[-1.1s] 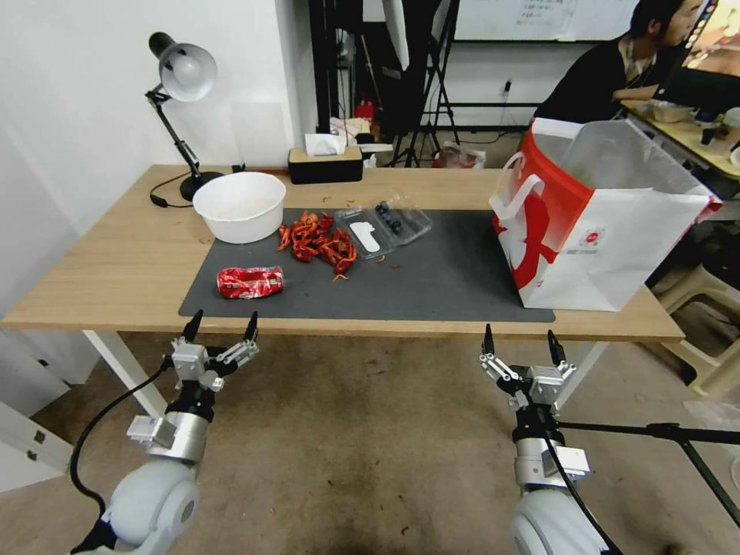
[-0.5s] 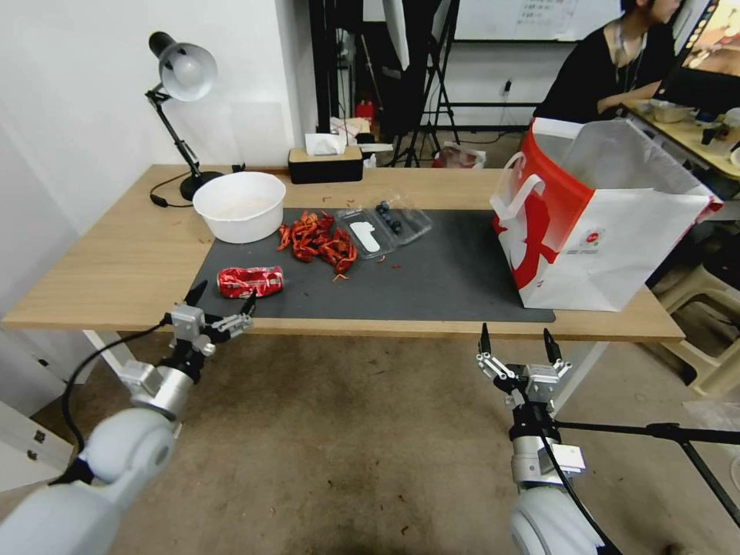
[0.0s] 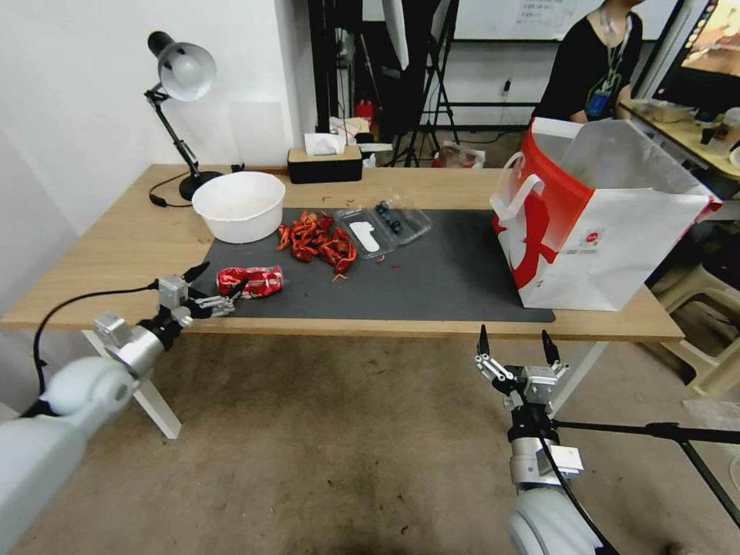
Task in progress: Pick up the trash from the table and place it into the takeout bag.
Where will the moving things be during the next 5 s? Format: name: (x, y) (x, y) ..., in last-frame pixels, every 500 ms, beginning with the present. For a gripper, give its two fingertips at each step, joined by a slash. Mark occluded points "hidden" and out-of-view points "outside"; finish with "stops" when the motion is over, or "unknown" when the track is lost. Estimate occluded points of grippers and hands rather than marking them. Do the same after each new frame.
crushed red soda can: (250, 282) (250, 282) (250, 282) (262, 270) (292, 238) (322, 207) (376, 171) (465, 129) (562, 117) (583, 133) (577, 154)
robot's left gripper: (211, 264)/(248, 280) (209, 268)/(236, 291) (222, 272)/(245, 296) (230, 273)/(245, 289) (233, 280)/(242, 292) (267, 222)/(276, 236) (341, 174)/(350, 188) (420, 123)/(430, 138) (505, 102)/(516, 120) (551, 116)/(562, 135) (545, 123)/(556, 142)

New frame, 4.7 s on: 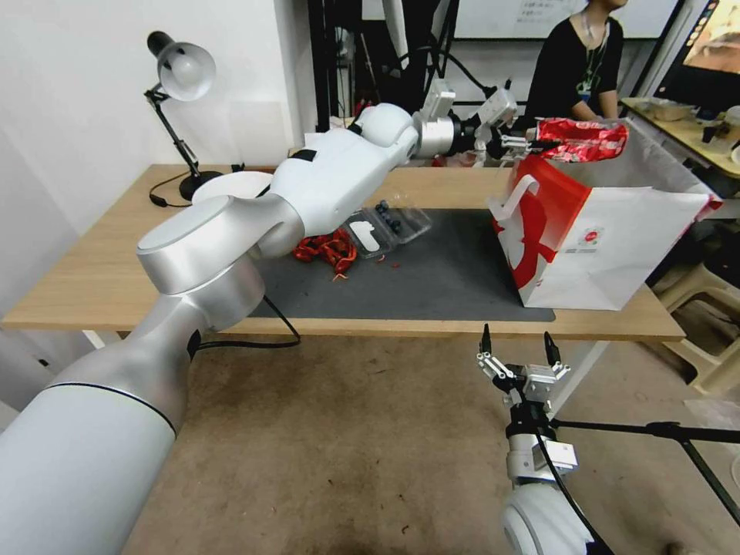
crushed red soda can: (582, 140) (575, 163) hidden hidden hidden hidden hidden hidden hidden hidden hidden
robot's left gripper: (546, 125)/(556, 143) (544, 116)/(559, 144) (557, 89)/(587, 128) (439, 96)/(476, 119) (364, 123)/(404, 133) (287, 153)/(328, 160) (232, 202)/(275, 206) (209, 239)/(256, 245) (207, 268)/(256, 275) (200, 292)/(250, 298) (200, 300)/(250, 306)

